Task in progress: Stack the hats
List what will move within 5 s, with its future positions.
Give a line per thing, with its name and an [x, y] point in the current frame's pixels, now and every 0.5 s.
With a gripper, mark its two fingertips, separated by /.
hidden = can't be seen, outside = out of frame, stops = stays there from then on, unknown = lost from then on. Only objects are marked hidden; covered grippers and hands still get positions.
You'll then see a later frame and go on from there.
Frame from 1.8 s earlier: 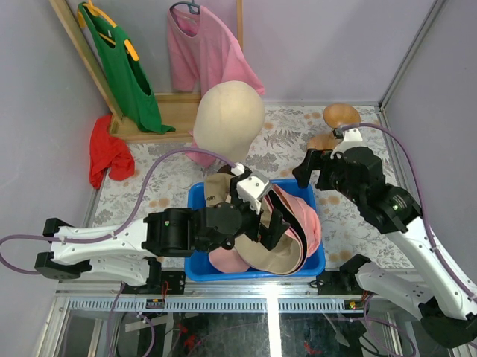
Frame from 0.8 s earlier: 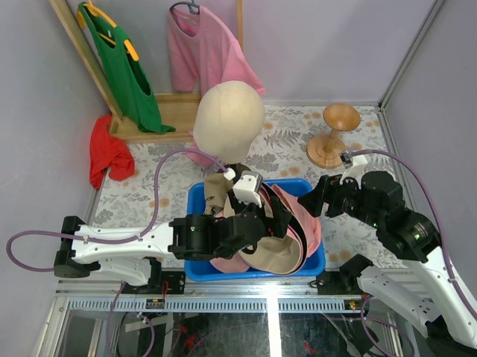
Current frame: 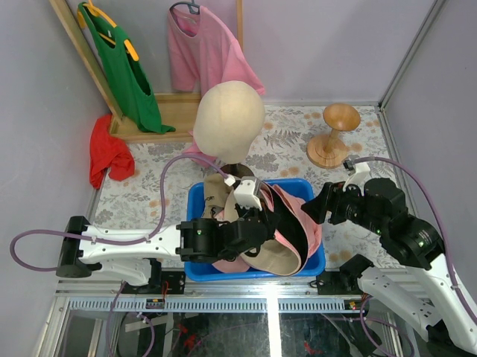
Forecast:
pink bucket hat: [297, 222] [286, 222] [275, 222] [270, 221] [271, 218] [279, 197] [292, 171] [322, 145] [345, 121] [334, 113] [335, 126]
peach bucket hat: [288, 224] [274, 224] [259, 225] [254, 224] stops
black bucket hat: [282, 225] [264, 226] [248, 227] [241, 227] stops
pink bucket hat with beige lining: [263, 228] [251, 229] [239, 229] [234, 229] stops
left gripper: [279, 216]/[274, 232] [255, 217]/[249, 231] [231, 218]/[224, 229] [220, 221]/[216, 228] [216, 222]/[212, 228] stops
right gripper: [302, 208]/[318, 223] [294, 208]/[311, 221] [287, 208]/[305, 220] [279, 210]/[297, 220] [283, 204]/[290, 209] [292, 181]/[296, 185] [304, 153]/[308, 157] [328, 128]/[332, 132] [346, 104]/[350, 108] [332, 89]/[337, 92] [335, 95]/[342, 99]

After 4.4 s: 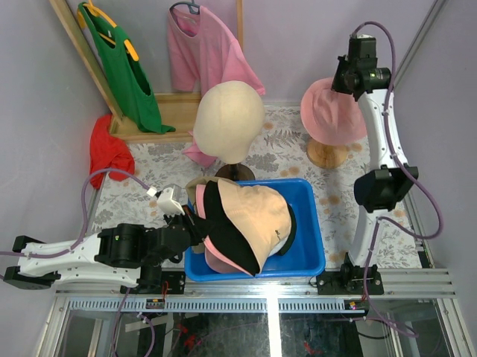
pink bucket hat: [334, 112] [335, 124] [333, 134] stops
peach bucket hat: [253, 222] [253, 222] [261, 220] [263, 220] [263, 220] [264, 220] [266, 219] [268, 219] [286, 195] [309, 162] [330, 132]
left gripper: [213, 222]/[210, 228] [213, 224]/[210, 230] [218, 227]/[215, 234] [218, 227]/[215, 234] [215, 228]/[212, 236] [211, 232]/[208, 239] [209, 234]/[206, 240] stops
right gripper: [332, 88]/[336, 91] [335, 95]/[341, 99] [335, 97]/[350, 103] [342, 99]/[358, 105] [299, 143]/[311, 153] [287, 179]/[300, 187] [281, 195]/[291, 201] [277, 199]/[282, 203] [295, 177]/[299, 181] [320, 146]/[323, 151] [343, 117]/[346, 123]

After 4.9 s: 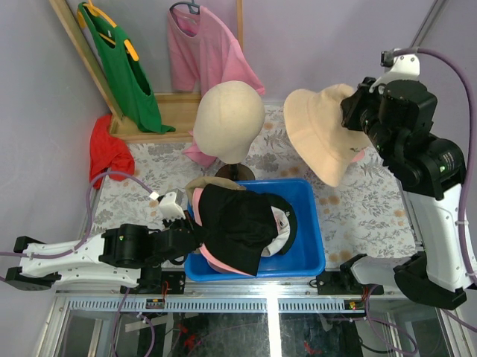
peach bucket hat: [329, 134] [337, 122] [342, 114] [333, 125] [327, 129] [331, 135] [334, 136] [335, 135] [337, 135] stops
left gripper: [206, 232]/[203, 239] [206, 232]/[203, 239] [206, 232]/[203, 239] [206, 232]/[203, 239] [206, 232]/[204, 239] [207, 232]/[205, 239] [209, 232]/[206, 239] [210, 232]/[207, 239] [211, 232]/[208, 239] [215, 232]/[212, 238] [216, 232]/[213, 238]
right gripper: [342, 119]/[345, 125] [347, 103]/[350, 109] [348, 92]/[351, 96] [331, 99]/[335, 102] [314, 106]/[318, 108] [312, 110]/[323, 112] [316, 109]/[330, 112] [317, 122]/[331, 125] [317, 136]/[331, 138] [322, 116]/[337, 120] [296, 161]/[309, 172]

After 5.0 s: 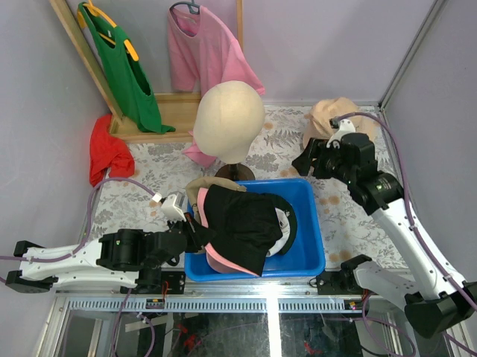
black bucket hat: [242, 228] [243, 227] [244, 227] [246, 226] [247, 225] [248, 224] [249, 222] [252, 217] [263, 212] [290, 190] [323, 163]
pink bucket hat with beige lining: [236, 231] [237, 230] [238, 230] [240, 229] [241, 228] [241, 227] [242, 226] [243, 223] [250, 220] [250, 226] [255, 227]
left gripper: [216, 232]/[213, 238] [217, 231]/[214, 237] [218, 231]/[215, 237] [220, 231]/[216, 237] [220, 231]/[216, 237] [217, 229]/[214, 235] [215, 228]/[212, 233] [217, 226]/[214, 231] [223, 221]/[220, 227] [216, 229]/[213, 234] [220, 232]/[217, 237]
right gripper: [294, 164]/[307, 176] [269, 187]/[277, 205] [261, 199]/[265, 221] [268, 212]/[270, 222] [271, 211]/[273, 220] [273, 210]/[275, 218] [274, 208]/[276, 216] [279, 201]/[281, 208] [289, 197]/[291, 204] [318, 182]/[320, 188] [348, 165]/[350, 171]

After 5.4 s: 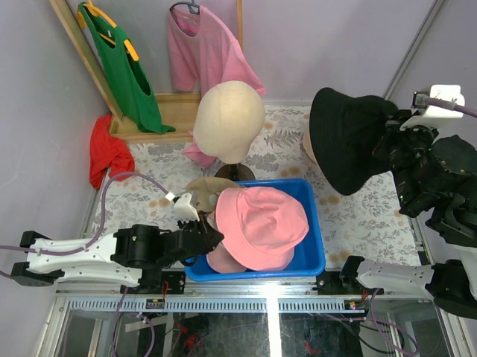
black bucket hat: [352, 139] [341, 108] [352, 94] [352, 107] [340, 119] [333, 122] [329, 124] [334, 126] stops
pink bucket hat with beige lining: [261, 228] [259, 228] [255, 228] [252, 228] [252, 228] [252, 228] [254, 228] [255, 228] [255, 228] [253, 230] [250, 231]
left gripper: [224, 235]/[221, 240] [221, 233]/[218, 238] [215, 231]/[213, 236] [212, 230]/[209, 234] [212, 230]/[209, 234] [212, 230]/[209, 234] [214, 230]/[211, 235] [217, 230]/[214, 235] [220, 228]/[214, 238] [222, 226]/[210, 241] [220, 224]/[207, 240]
right gripper: [375, 149]/[377, 155] [360, 114]/[363, 120] [368, 87]/[371, 93] [361, 84]/[365, 89] [341, 90]/[345, 94] [325, 95]/[330, 98] [313, 106]/[321, 109] [313, 114]/[327, 116] [312, 117]/[326, 121] [309, 144]/[321, 149] [312, 180]/[318, 186]

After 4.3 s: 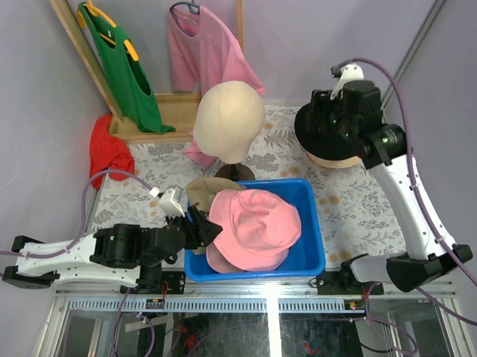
pink bucket hat with beige lining: [254, 229] [252, 230] [249, 232] [241, 233] [230, 234] [226, 233] [222, 224] [221, 220] [220, 217] [217, 212] [194, 201]
blue plastic bin: [255, 230] [255, 230] [255, 230] [247, 230] [236, 230] [231, 229] [226, 220] [223, 215] [220, 212] [214, 208] [184, 198]
mannequin head on stand: [229, 126] [229, 126] [229, 126] [229, 126] [229, 126] [228, 124] [226, 117] [224, 111] [223, 107] [223, 106] [224, 102]
khaki cap: [212, 211] [212, 211] [212, 211] [204, 213] [193, 216] [188, 217] [183, 209] [179, 203] [177, 199] [175, 192] [152, 178]
pink baseball cap: [229, 242] [229, 242] [229, 242] [221, 245] [211, 248] [207, 247] [203, 239] [200, 233] [198, 228] [196, 225] hidden
dark green and white cap: hidden hidden [271, 225] [263, 223] [252, 221] [247, 219] [242, 211] [239, 206] [236, 202] [234, 199] [211, 190]
left gripper: [222, 227]/[211, 242] [221, 225]/[208, 241] [220, 222]/[205, 240] [219, 217]/[202, 236] [218, 210]/[199, 232] [215, 207]/[194, 229] [210, 206]/[188, 229] [208, 207]/[186, 230] [208, 209]/[186, 231] [213, 211]/[193, 232] [214, 211]/[194, 233]
right gripper: [309, 130]/[323, 134] [311, 165]/[319, 171] [313, 200]/[316, 208] [303, 209]/[305, 217] [288, 207]/[290, 214] [280, 203]/[282, 210] [274, 192]/[277, 198] [269, 187]/[272, 194] [266, 186]/[269, 193] [265, 185]/[268, 192] [239, 182]/[242, 188]

